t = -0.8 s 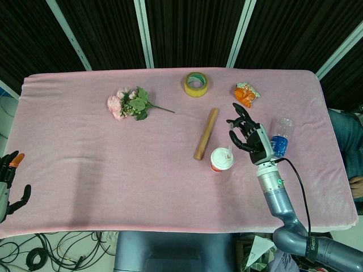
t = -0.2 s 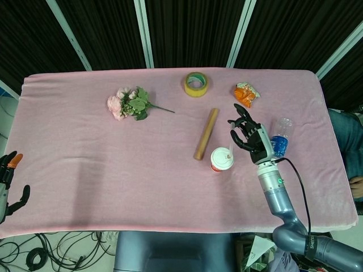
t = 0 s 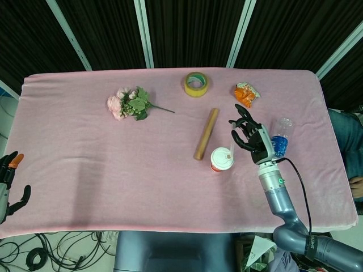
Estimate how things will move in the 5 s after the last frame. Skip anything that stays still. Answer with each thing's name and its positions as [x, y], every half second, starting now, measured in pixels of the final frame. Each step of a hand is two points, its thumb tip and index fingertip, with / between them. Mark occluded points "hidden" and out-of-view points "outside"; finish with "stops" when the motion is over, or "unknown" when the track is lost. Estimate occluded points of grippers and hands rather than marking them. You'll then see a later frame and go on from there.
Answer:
translucent drinking straw: [233, 141] [230, 141] [229, 141] [229, 141] [230, 140] [229, 141] [230, 142] [229, 145] [230, 148] [229, 151] [228, 154]
right robot hand: [233, 131]/[235, 125] [231, 132]/[233, 126] [230, 132]/[231, 126] [230, 132]/[231, 125] [230, 131]/[232, 125] [230, 133]/[232, 126] [230, 133]/[232, 127] [230, 136]/[232, 130] [232, 140]/[234, 134] [232, 144]/[234, 138] [232, 148]/[234, 143]

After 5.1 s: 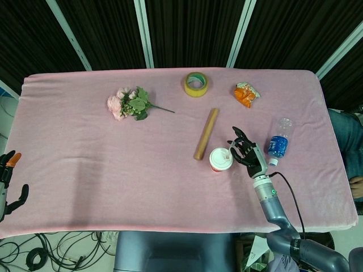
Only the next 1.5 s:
right robot hand: [232, 149]/[234, 143] [233, 152]/[235, 147] [234, 154]/[237, 149] [241, 160]/[246, 143]

